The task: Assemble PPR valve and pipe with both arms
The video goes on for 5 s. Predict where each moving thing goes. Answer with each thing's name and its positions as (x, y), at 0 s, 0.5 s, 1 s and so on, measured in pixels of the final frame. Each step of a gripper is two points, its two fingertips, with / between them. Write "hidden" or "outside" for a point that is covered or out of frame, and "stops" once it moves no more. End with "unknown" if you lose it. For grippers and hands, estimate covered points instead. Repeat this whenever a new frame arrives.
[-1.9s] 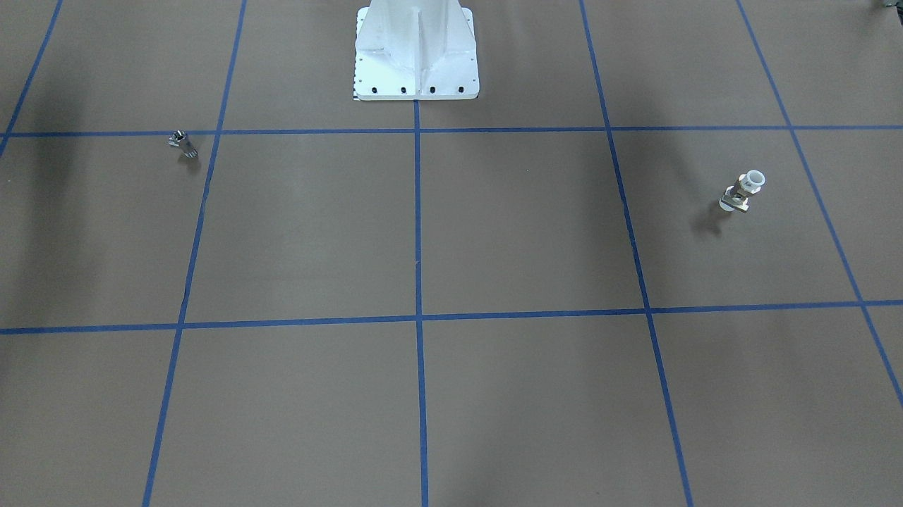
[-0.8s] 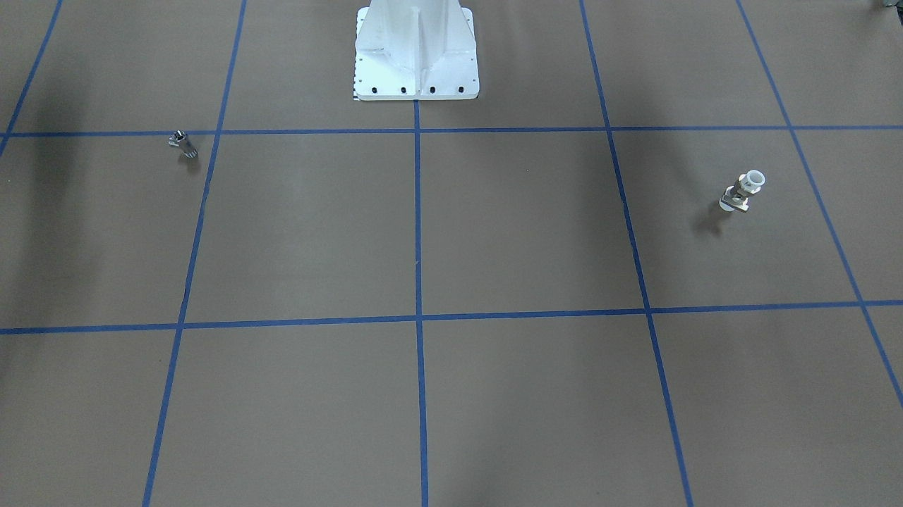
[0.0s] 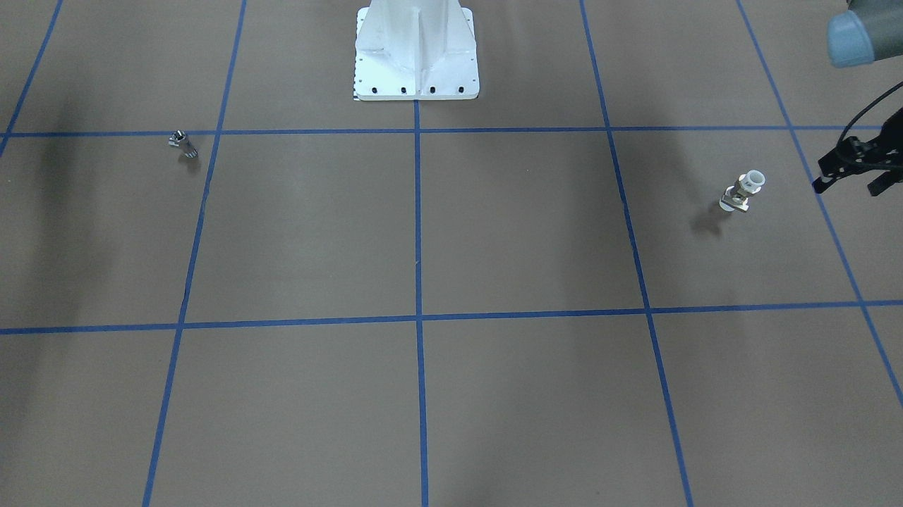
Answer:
white PPR valve: (742, 192) (742, 192) (742, 192) (742, 192) (742, 192) (742, 192) (742, 192) (742, 192) (734, 193) (699, 194) (617, 201)
robot's left gripper: (876, 192)/(825, 189) (814, 194)/(764, 190) (792, 183)/(745, 178) (788, 180)/(742, 174) (782, 181)/(736, 176) (776, 182)/(733, 177) (775, 184)/(733, 179) (770, 185)/(736, 181) (755, 184)/(737, 182) (718, 183)/(699, 182) (571, 181)/(552, 181)

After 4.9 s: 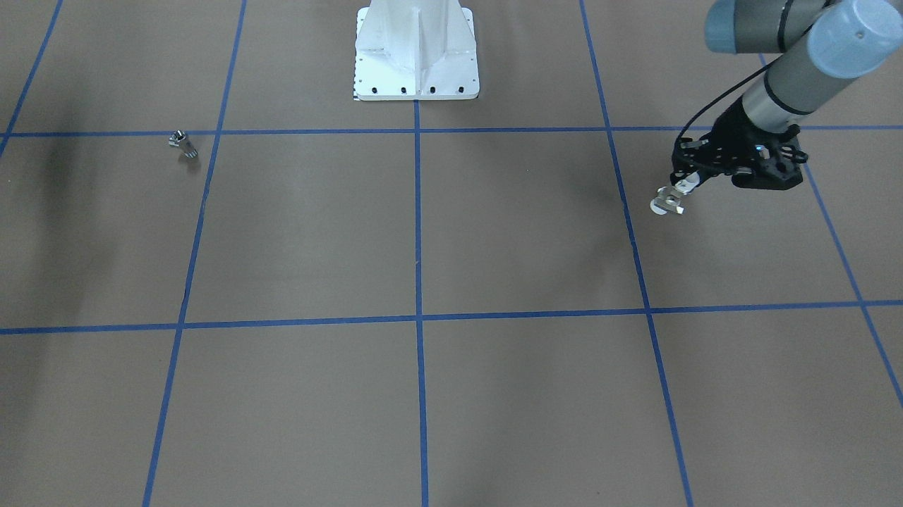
white PPR valve: (674, 194) (460, 218) (434, 231) (425, 242) (415, 254) stops
robot's left gripper: (616, 181)/(598, 180) (472, 201)/(452, 203) (434, 233)/(414, 235) (432, 243)/(411, 246) (428, 244)/(407, 246) (428, 245)/(408, 247) (426, 245)/(406, 248) (427, 245)/(407, 249) (428, 246)/(408, 249) (430, 246)/(408, 250) (434, 242)/(401, 246)

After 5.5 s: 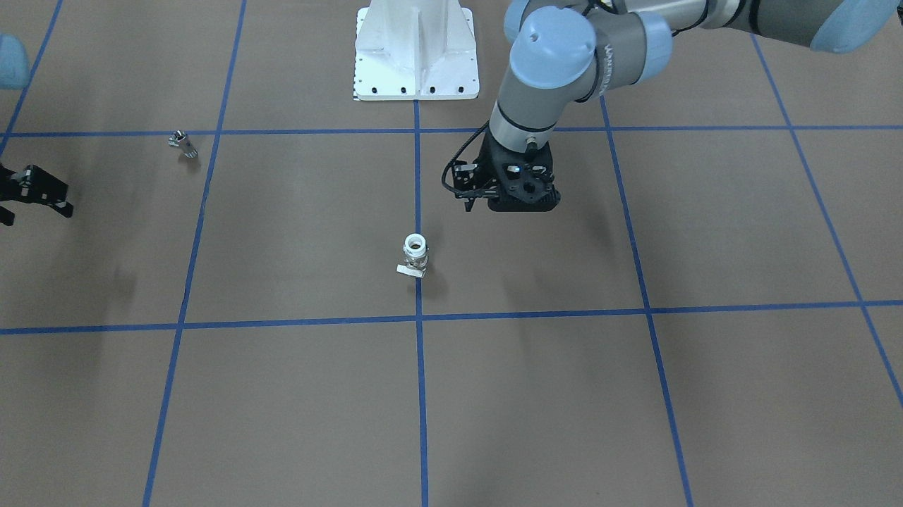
small metal pipe fitting: (183, 144) (183, 144) (183, 144) (183, 144) (183, 144) (183, 144) (183, 144) (185, 144) (193, 154) (261, 182) (354, 218)
robot's left gripper: (497, 211)/(463, 211) (538, 204)/(504, 203) (568, 206)/(533, 205) (583, 207)/(549, 206) (585, 207)/(550, 206) (586, 207)/(551, 206) (586, 207)/(551, 206) (586, 207)/(551, 206) (586, 207)/(551, 206) (612, 204)/(576, 203) (666, 209)/(628, 206)
robot's right gripper: (58, 213)/(2, 221) (139, 186)/(89, 196) (183, 147)/(136, 152) (197, 137)/(154, 138) (196, 138)/(156, 138) (197, 139)/(157, 138) (196, 140)/(162, 139) (186, 142)/(173, 141) (188, 144)/(174, 144) (256, 177)/(241, 175) (369, 216)/(353, 212)

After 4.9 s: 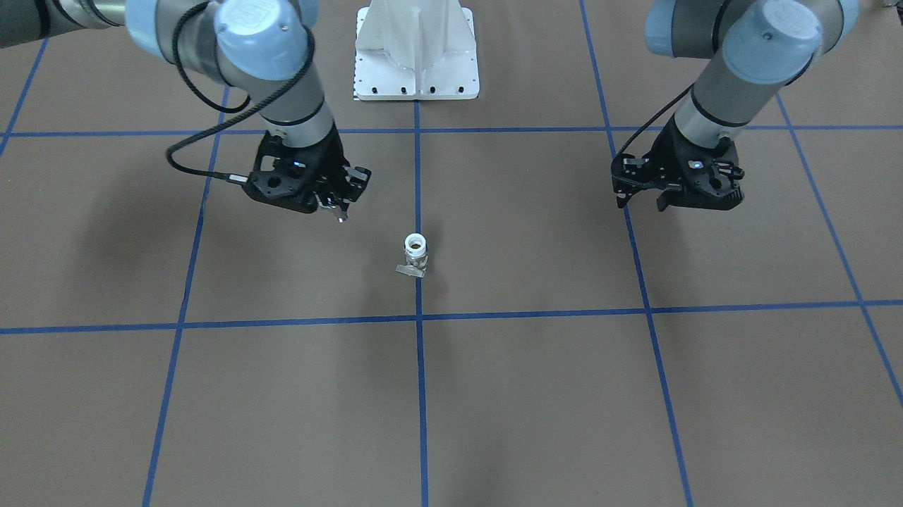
small metal pipe fitting: (336, 210) (405, 238) (412, 240) stops
robot's right gripper: (339, 204)/(323, 200) (414, 238)/(397, 233) (416, 243)/(400, 238) (420, 239)/(404, 235) stops

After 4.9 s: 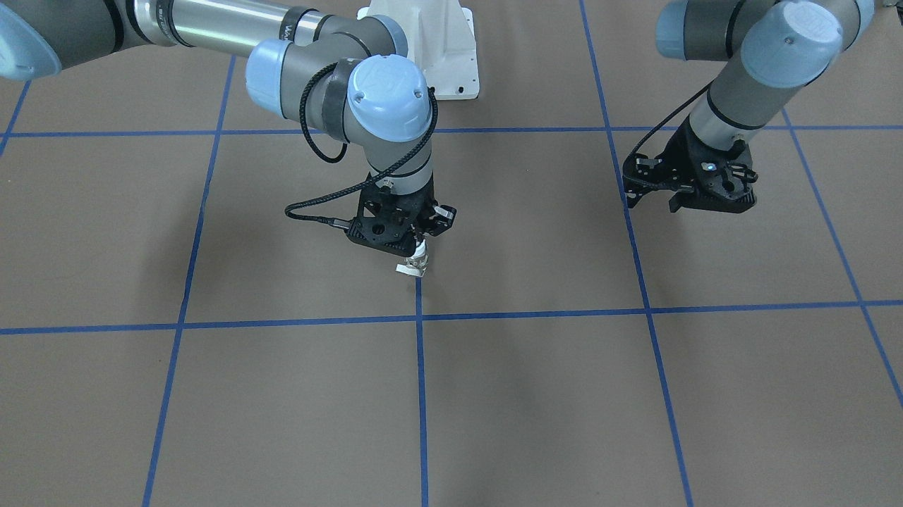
robot's left gripper: (671, 209)/(631, 205) (671, 209)/(632, 204) (676, 208)/(637, 204) (746, 207)/(705, 201) (885, 197)/(839, 185) outside outside outside outside outside outside
robot's right gripper: (420, 236)/(404, 231) (432, 237)/(392, 226) (410, 226)/(356, 214) (272, 213)/(215, 206) (71, 207)/(6, 207) outside outside outside stops

